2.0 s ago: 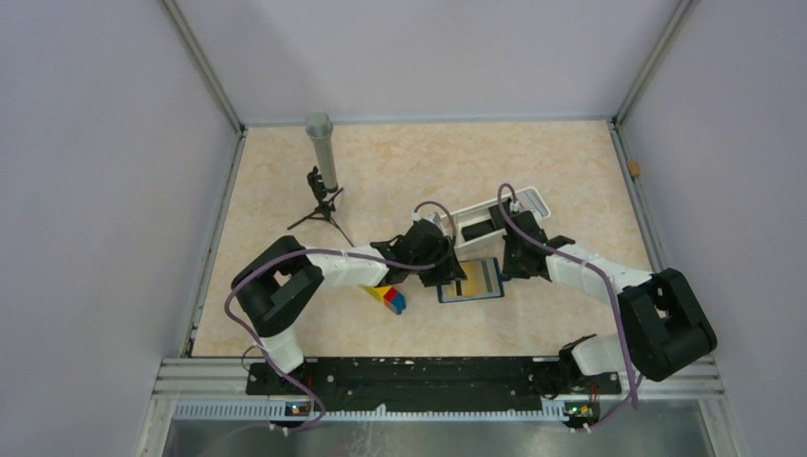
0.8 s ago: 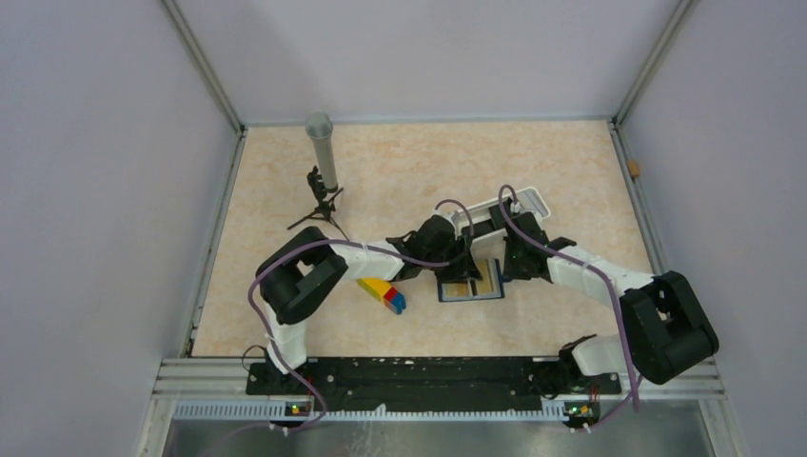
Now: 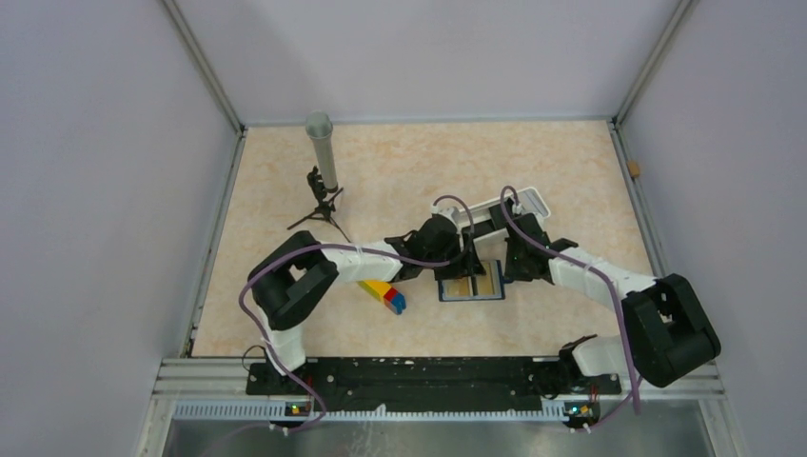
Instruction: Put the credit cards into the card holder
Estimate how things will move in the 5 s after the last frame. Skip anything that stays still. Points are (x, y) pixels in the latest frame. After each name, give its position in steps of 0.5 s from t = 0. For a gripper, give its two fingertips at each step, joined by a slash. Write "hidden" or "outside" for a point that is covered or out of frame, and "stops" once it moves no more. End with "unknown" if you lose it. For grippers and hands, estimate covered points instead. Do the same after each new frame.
robot's left gripper: (463, 275)/(484, 272) (460, 277)/(486, 271) (470, 280)/(496, 274) (472, 279)/(498, 273) (476, 279)/(503, 273) (482, 279)/(508, 271) (479, 267)/(506, 263) (428, 264)/(454, 258) (414, 267)/(438, 260) (426, 260)/(451, 253) (436, 270)/(464, 263)
robot's right gripper: (510, 274)/(513, 274) (511, 275)/(514, 276) (511, 276)/(514, 276) (512, 276)/(515, 276) (514, 276)/(517, 276) (517, 275)/(520, 275) (522, 274)/(525, 274) (502, 252)/(504, 252) (448, 274)/(457, 273) (477, 233)/(500, 235) (481, 280)/(501, 282)

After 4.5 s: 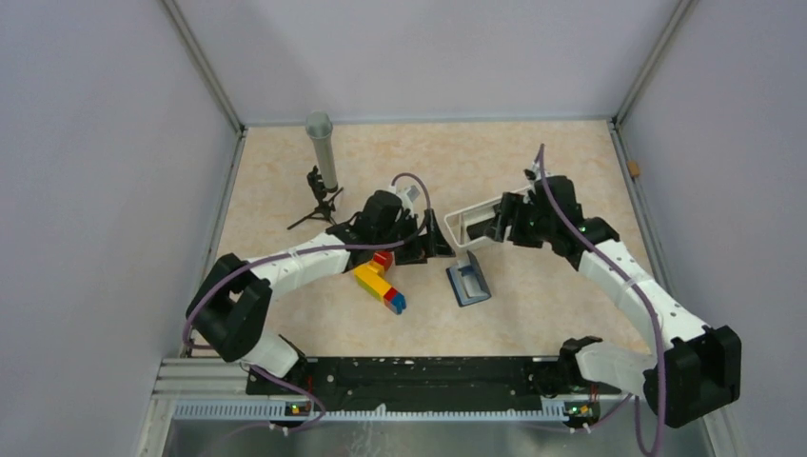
navy blue card holder: (468, 280) (468, 281) (468, 283) (467, 283) (466, 277) (472, 247) (460, 247) (448, 251) (454, 277) (455, 290) (450, 291)
robot's left gripper: (429, 260)/(454, 254) (436, 270)/(464, 264) (443, 281)/(464, 278) (449, 282)/(456, 282) (445, 283)/(455, 282) (424, 233)/(453, 227) (441, 236)/(467, 223) (447, 237)/(460, 229) (452, 259)/(454, 258) (431, 281)/(447, 277) (418, 283)/(440, 278)
robot's right gripper: (486, 234)/(508, 237) (479, 281)/(498, 283) (469, 282)/(484, 284) (471, 278)/(485, 283) (469, 289)/(470, 290) (479, 252)/(480, 252) (466, 254)/(467, 253) (457, 254)/(459, 253) (448, 266)/(473, 254) (477, 266)/(502, 263) (463, 280)/(478, 277)

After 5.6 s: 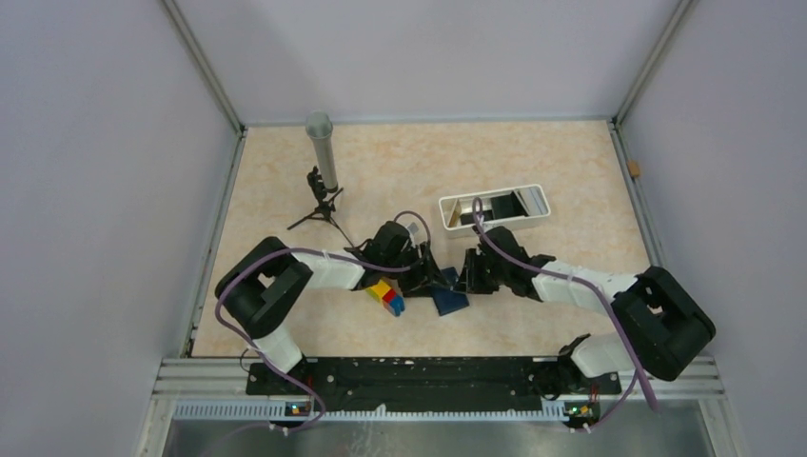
navy blue card holder: (449, 292) (444, 288) (449, 287) (450, 279) (446, 283) (442, 286) (441, 290) (441, 289) (438, 293) (436, 297) (433, 300)
robot's left gripper: (435, 293)/(450, 286) (433, 288)/(441, 285) (441, 283)/(442, 283) (442, 275)/(442, 275) (438, 278)/(438, 278) (431, 275)/(439, 279) (427, 275)/(436, 281) (435, 291)/(440, 294) (439, 290)/(440, 290) (432, 305)/(435, 304) (430, 303)/(432, 302)
robot's right gripper: (455, 289)/(459, 289) (454, 287)/(455, 287) (459, 288)/(460, 288) (460, 270)/(478, 271) (457, 270)/(463, 263) (452, 270)/(452, 270) (452, 273)/(452, 273) (451, 272)/(451, 272) (450, 270)/(452, 265) (462, 287)/(474, 288) (443, 290)/(455, 289)

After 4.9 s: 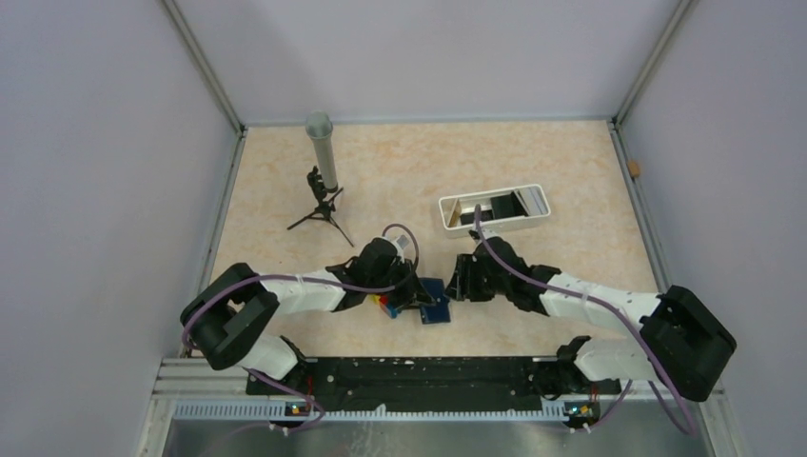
robot's right gripper: (445, 292)/(458, 292) (440, 291)/(452, 290) (436, 289)/(445, 288) (446, 293)/(451, 293) (445, 291)/(448, 291) (445, 290)/(446, 289) (448, 292)/(449, 292) (446, 292)/(446, 292) (447, 295)/(447, 295) (435, 292)/(435, 292) (439, 289)/(447, 288)

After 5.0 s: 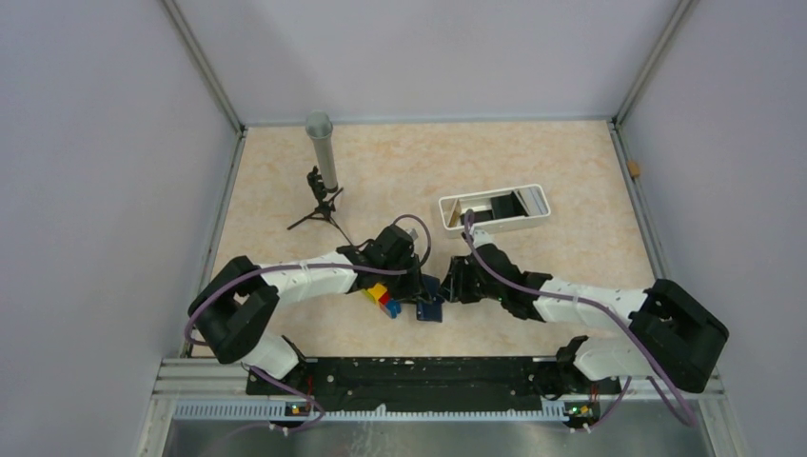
navy blue card holder: (429, 299) (425, 299) (430, 268) (432, 269) (431, 266) (429, 267) (428, 270) (426, 265) (427, 267) (433, 262) (437, 262)
robot's left gripper: (425, 301)/(429, 301) (423, 301)/(426, 300) (428, 272)/(430, 272) (431, 272)/(431, 274) (428, 269)/(429, 270) (427, 272)/(428, 273) (426, 272)/(427, 273) (423, 268)/(424, 269) (424, 268)/(425, 269) (430, 267)/(432, 268) (436, 266)/(437, 266)
robot's right gripper: (438, 290)/(448, 289) (444, 284)/(460, 285) (455, 268)/(462, 262) (453, 282)/(449, 271) (452, 281)/(448, 270) (448, 273)/(446, 264) (447, 266)/(445, 258) (444, 262)/(445, 255) (443, 266)/(448, 256) (453, 262)/(461, 254) (444, 270)/(448, 261)

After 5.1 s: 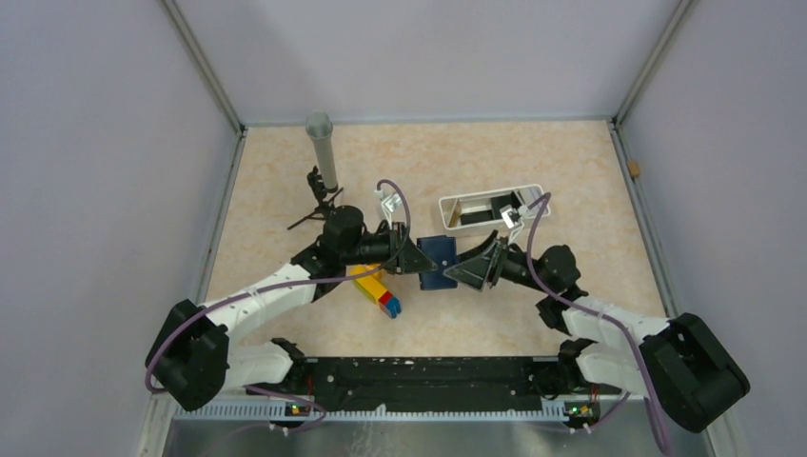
navy blue card holder: (438, 263) (437, 264) (437, 265) (436, 266) (435, 268) (433, 270) (430, 273) (428, 276) (427, 279) (426, 282) (422, 284)
robot's left gripper: (436, 266)/(437, 266) (435, 268)/(437, 268) (434, 268)/(436, 268) (434, 268)/(436, 268) (433, 270)/(434, 271) (431, 272)/(432, 272) (429, 278)/(430, 279) (428, 280)/(428, 281) (426, 283)/(428, 283) (436, 276)/(437, 276) (419, 288)/(422, 287)
robot's right gripper: (444, 269)/(447, 260) (444, 269)/(447, 263) (444, 270)/(447, 264) (444, 268)/(447, 264) (446, 268)/(446, 265) (447, 269)/(446, 266) (442, 274)/(442, 273) (439, 276)/(438, 275) (434, 279)/(433, 278) (427, 275)/(433, 273) (433, 278)/(447, 277)

